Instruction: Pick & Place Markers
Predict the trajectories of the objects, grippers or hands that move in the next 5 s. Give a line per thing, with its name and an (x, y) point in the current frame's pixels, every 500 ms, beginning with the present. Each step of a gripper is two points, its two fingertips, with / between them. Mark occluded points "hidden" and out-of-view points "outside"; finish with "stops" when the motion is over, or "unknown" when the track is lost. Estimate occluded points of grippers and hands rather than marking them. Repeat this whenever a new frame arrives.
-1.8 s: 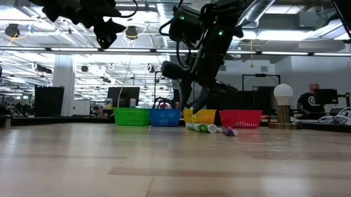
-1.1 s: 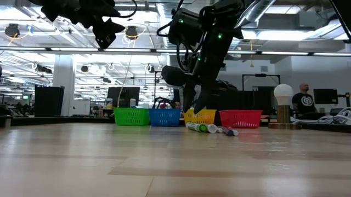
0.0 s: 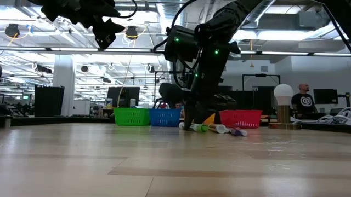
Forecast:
marker with lime green cap: (193, 126) (172, 92) (157, 59) (156, 45) (161, 53) (163, 67) (166, 81) (167, 92) hidden hidden hidden
slim red and white marker: (241, 131) (249, 132) stops
robot's left gripper: (124, 29)/(119, 17) (124, 30)/(119, 17) (123, 30)/(118, 17) (123, 31)/(118, 18) (128, 40)/(126, 30) (130, 45)/(130, 38) (129, 47)/(130, 40) (128, 54)/(129, 47) stops
robot's right gripper: (188, 131)/(191, 132) (170, 105)/(174, 106) (146, 54)/(150, 56) (148, 41)/(151, 44) (158, 54)/(162, 55) (165, 71)/(169, 73) (162, 90)/(166, 92) (161, 91)/(166, 93) (157, 90)/(166, 94) (174, 84)/(183, 85) (194, 91)/(202, 91)

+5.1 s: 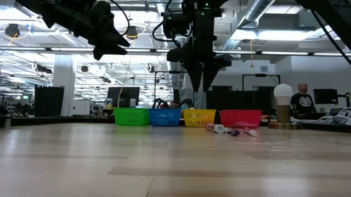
thick red and white marker: (216, 128) (216, 128) (216, 128) (216, 128) (217, 128) (213, 128) (203, 122) (193, 114) (182, 101) (171, 88) (172, 93)
marker with purple cap: (233, 131) (233, 131) (233, 131) (233, 131) (235, 131) (246, 132) stops
marker with dark green cap: (225, 130) (225, 130) (225, 130) (225, 130) (228, 130) (232, 129) stops
robot's right gripper: (197, 92)/(205, 92) (207, 107)/(215, 107) (203, 114)/(211, 114) (200, 114)/(210, 114) (203, 131)/(215, 129) (205, 138)/(209, 137) (203, 137)/(208, 136) (178, 111)/(182, 111) (164, 84)/(167, 86) (164, 82)/(167, 83) (164, 90)/(167, 91)

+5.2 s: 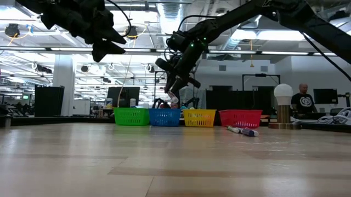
robot's left gripper: (125, 53)/(125, 44) (125, 53)/(125, 44) (125, 52)/(125, 43) (125, 51)/(124, 42) (125, 50)/(123, 40) (125, 48)/(123, 38) (124, 44)/(121, 33) (121, 39)/(116, 27) (118, 44)/(114, 32) (120, 46)/(116, 35) (120, 46)/(115, 36)
robot's right gripper: (165, 92)/(168, 94) (164, 92)/(170, 95) (171, 86)/(178, 89) (187, 69)/(192, 70) (218, 36)/(220, 36) (253, 21)/(253, 21) (248, 69)/(249, 69) (247, 102)/(247, 102) (238, 103)/(238, 103) (237, 120)/(244, 122) (243, 123)/(250, 124)

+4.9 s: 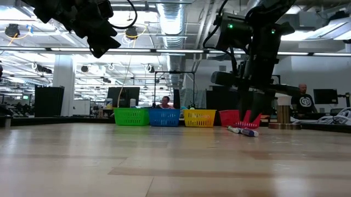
slim red and white marker: (251, 132) (251, 132) (264, 132) (257, 117) (253, 107) hidden hidden hidden hidden hidden hidden
marker with purple cap: (246, 132) (246, 132) (230, 131) (210, 131) (192, 131) (179, 131) (165, 130) (168, 130) (171, 130) stops
marker with dark green cap: (234, 129) (234, 129) (206, 128) (197, 127) (192, 126) stops
robot's left gripper: (120, 46)/(115, 36) (120, 46)/(115, 36) (120, 47)/(116, 36) (120, 47)/(116, 36) (120, 47)/(116, 36) outside (145, 9)/outside (153, 3)/outside outside outside outside
robot's right gripper: (242, 122)/(249, 123) (243, 123)/(250, 124) (249, 139)/(256, 139) (254, 134)/(256, 134) (218, 82)/(220, 83) (183, 6)/(184, 8) outside outside stops

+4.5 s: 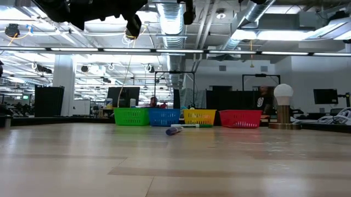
marker with purple cap: (174, 130) (174, 130) (174, 130) (173, 130) (169, 130) stops
robot's left gripper: outside outside outside outside outside (143, 10)/(142, 8) (136, 63)/(137, 62) (134, 97)/(136, 96) (134, 98)/(136, 97) (145, 73)/(146, 70) (148, 46)/(148, 42)
robot's right gripper: outside outside outside outside outside outside/(152, 7) (151, 21)/(160, 39) (154, 28)/(163, 45) (155, 30)/(164, 47) (172, 55)/(184, 69) (185, 32)/(193, 49)

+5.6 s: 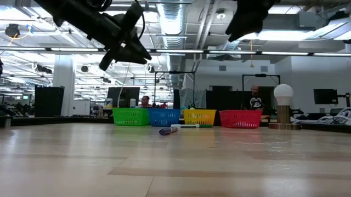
marker with purple cap: (169, 130) (169, 130) (169, 130) (169, 130) (169, 130) (169, 130) (169, 130) (170, 130) (166, 130) (157, 107) (146, 69)
robot's left gripper: (148, 62)/(150, 59) (170, 75)/(174, 72) (170, 88)/(174, 84) (169, 93)/(177, 87) (177, 94)/(185, 89) (174, 111)/(183, 108) (170, 113)/(179, 111) (169, 132)/(178, 131) (169, 137)/(173, 136) (174, 114)/(176, 114) (163, 58)/(165, 57)
robot's right gripper: (226, 34)/(228, 41) (238, 51)/(239, 55) (240, 50)/(240, 54) (243, 44)/(241, 50) (249, 31)/(249, 37) (258, 17)/(259, 26) (257, 21)/(257, 29) (256, 22)/(256, 30) (255, 21)/(255, 29) (254, 21)/(255, 29) (238, 8)/(240, 18)

